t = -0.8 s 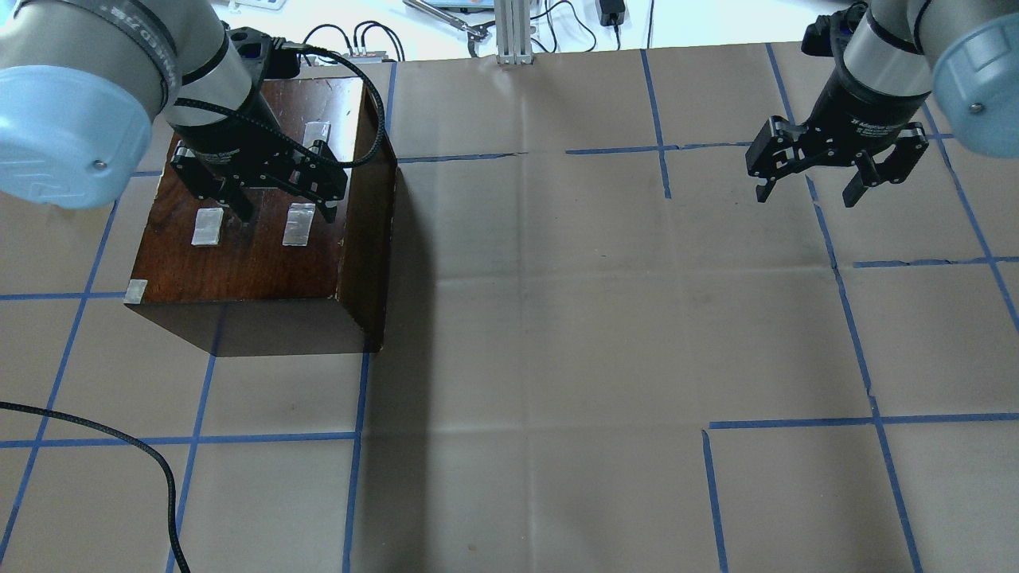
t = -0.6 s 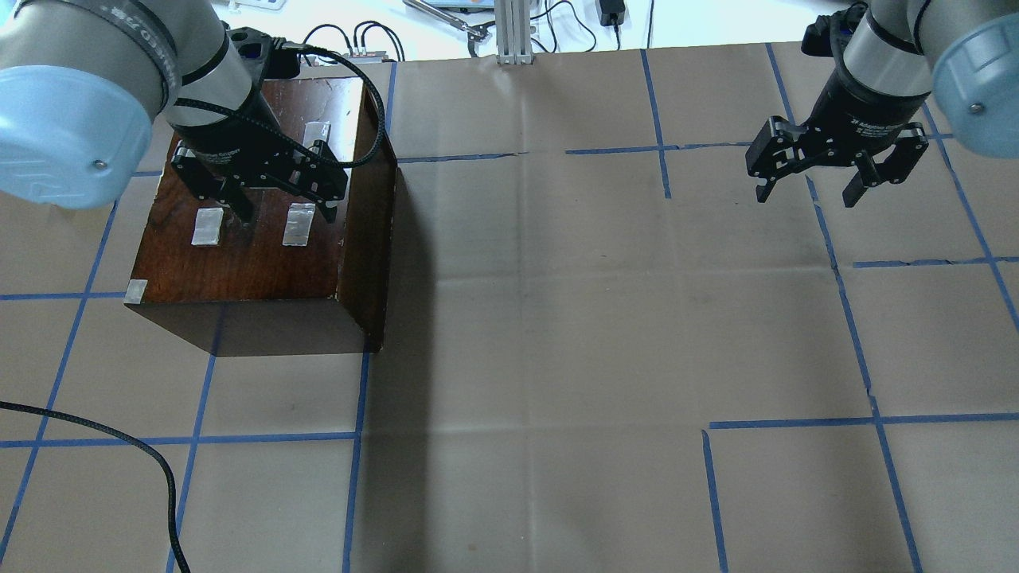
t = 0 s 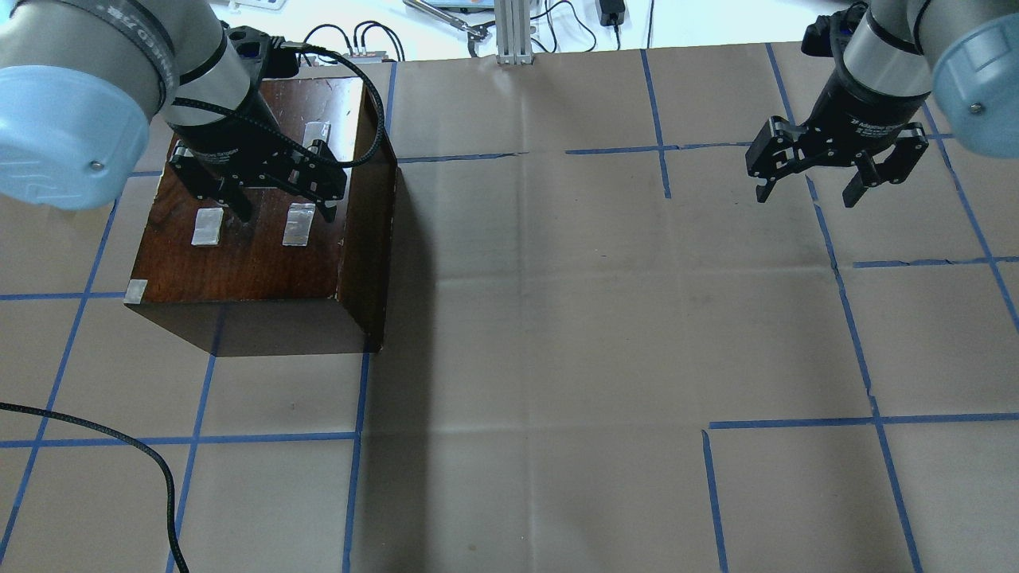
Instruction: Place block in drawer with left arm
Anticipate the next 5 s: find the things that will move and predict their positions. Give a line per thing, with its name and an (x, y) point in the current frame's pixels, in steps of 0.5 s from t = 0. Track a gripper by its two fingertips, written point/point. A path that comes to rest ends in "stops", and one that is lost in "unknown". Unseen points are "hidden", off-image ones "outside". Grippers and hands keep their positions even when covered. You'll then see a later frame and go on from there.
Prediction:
robot's left gripper: (256, 215)/(335, 215) (256, 214)/(334, 213) (219, 182)/(299, 178) (143, 166)/(220, 157) (80, 177)/(154, 166) (42, 190)/(115, 179) (29, 199)/(97, 187) (27, 206)/(86, 187) (45, 211)/(94, 191) (71, 219)/(116, 203) (95, 235)/(137, 219)

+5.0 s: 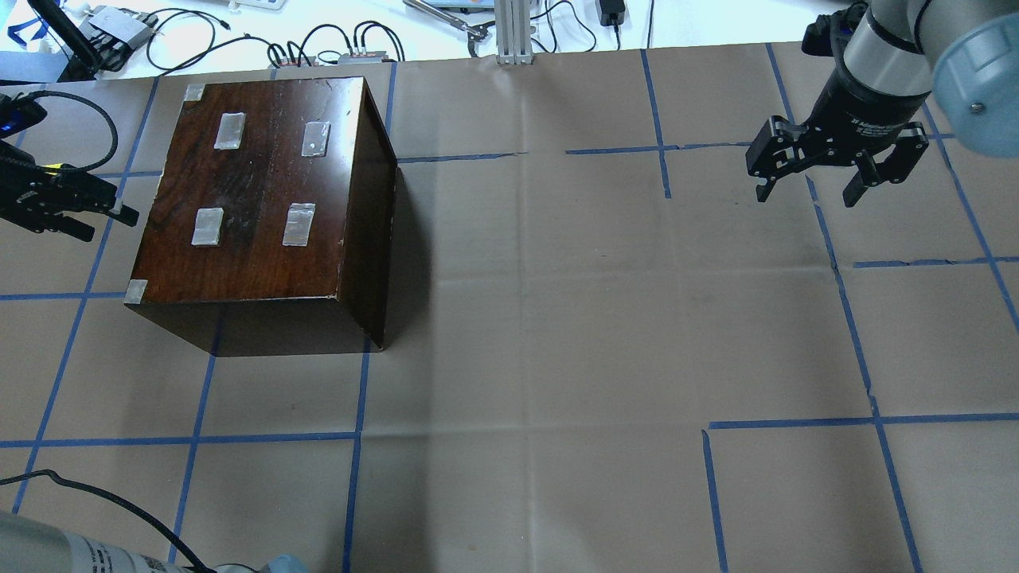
wooden drawer: hidden hidden hidden hidden hidden hidden (229, 209) (219, 209) (207, 209) (193, 211) (179, 212)
robot's left gripper: (95, 235)/(137, 219) (107, 235)/(147, 221) (118, 230)/(158, 218) (125, 227)/(164, 216) (135, 224)/(174, 213) (129, 220)/(169, 210) (123, 220)/(164, 210) (109, 224)/(150, 214) (99, 221)/(140, 211) (78, 229)/(119, 217) (66, 226)/(107, 216)

